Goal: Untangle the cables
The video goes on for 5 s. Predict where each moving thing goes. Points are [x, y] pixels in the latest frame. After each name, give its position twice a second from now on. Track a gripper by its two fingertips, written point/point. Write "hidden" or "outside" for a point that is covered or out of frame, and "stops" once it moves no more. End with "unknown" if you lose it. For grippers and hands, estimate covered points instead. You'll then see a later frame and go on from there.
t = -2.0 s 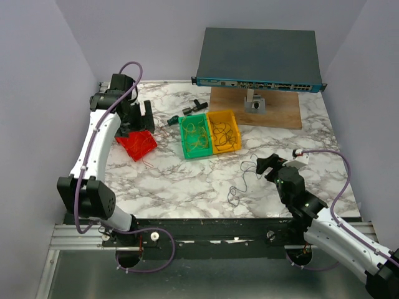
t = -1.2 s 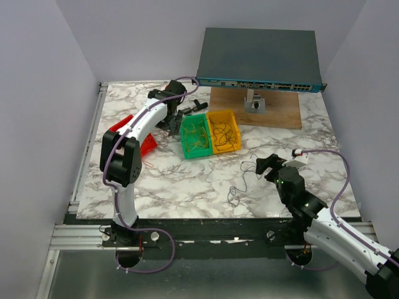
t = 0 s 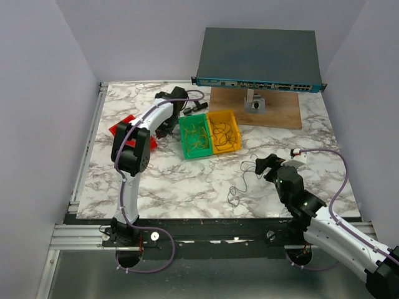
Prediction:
thin orange cable: [147, 145] [141, 141] [137, 138] stops
robot's left gripper: [158, 138]/[158, 138] [153, 114]/[153, 114] [141, 134]/[141, 134] [135, 134]/[135, 134] [132, 136]/[137, 132] [133, 138]/[151, 130] [143, 145]/[157, 144] [150, 150]/[151, 150] [144, 139]/[144, 139] [162, 151]/[162, 151] [154, 140]/[154, 140]

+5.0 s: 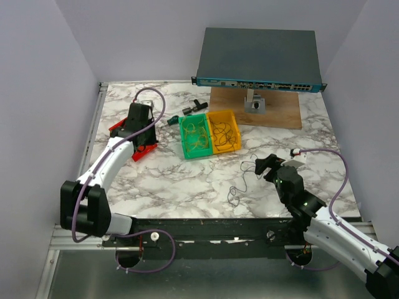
thin dark purple cable: [243, 181] [243, 181] [243, 181] [243, 181] [244, 181] [244, 181] [240, 193] [240, 200] stops
robot's left gripper: [153, 140]/[153, 140] [133, 132]/[133, 132] [128, 139]/[133, 136] [137, 133]/[158, 125] [167, 153]/[185, 154] [188, 157]/[202, 166] [190, 157]/[204, 167] stops
robot's right gripper: [258, 159]/[273, 164] [258, 159]/[273, 164] [256, 159]/[272, 164] [242, 161]/[262, 166] [245, 158]/[265, 163] [234, 157]/[253, 157] [224, 177]/[242, 174] [229, 182]/[250, 180] [223, 191]/[243, 184] [224, 208]/[243, 196] [227, 207]/[246, 195]

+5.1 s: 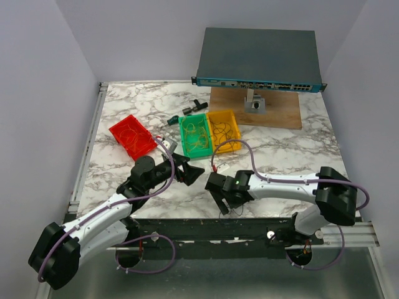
thin dark purple cable: [239, 200] [239, 199] [240, 197] [241, 196] [241, 196] [241, 197] [242, 196] [242, 195] [242, 191] [243, 191] [237, 176]
robot's left gripper: [191, 159]/[204, 169] [191, 159]/[204, 169] [191, 159]/[204, 169] [191, 160]/[204, 170] [203, 175]/[213, 184] [211, 211]/[221, 214] [223, 211]/[229, 212] [227, 201]/[227, 201] [221, 185]/[221, 185] [222, 187]/[222, 187] [225, 186]/[226, 186]
robot's right gripper: [227, 208]/[246, 196] [229, 203]/[243, 197] [232, 197]/[238, 195] [235, 181]/[256, 178] [229, 180]/[249, 179] [231, 186]/[250, 184] [230, 184]/[249, 182] [230, 185]/[249, 183] [227, 187]/[245, 185] [230, 188]/[244, 187] [235, 190]/[235, 190]

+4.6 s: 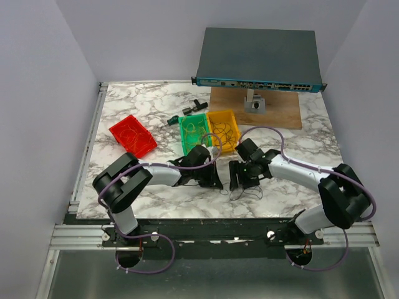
thin dark purple cable: [243, 191] [236, 172] [229, 154] [222, 134] [221, 126] [222, 131] stops
robot's left gripper: [223, 187]/[223, 187] [222, 185]/[225, 185] [191, 170]/[203, 170] [177, 172]/[190, 173] [175, 176]/[189, 177] [173, 174]/[189, 176] [173, 174]/[189, 177] [169, 166]/[186, 168] [157, 157]/[176, 161] [142, 156]/[163, 156] [122, 141]/[144, 141]
robot's right gripper: [231, 189]/[243, 188] [236, 189]/[236, 189] [226, 156]/[227, 156] [209, 109]/[209, 109] [220, 115]/[220, 115] [219, 125]/[219, 125] [218, 128]/[223, 130] [219, 114]/[236, 119] [248, 143]/[268, 144] [268, 148]/[290, 152] [272, 140]/[293, 144]

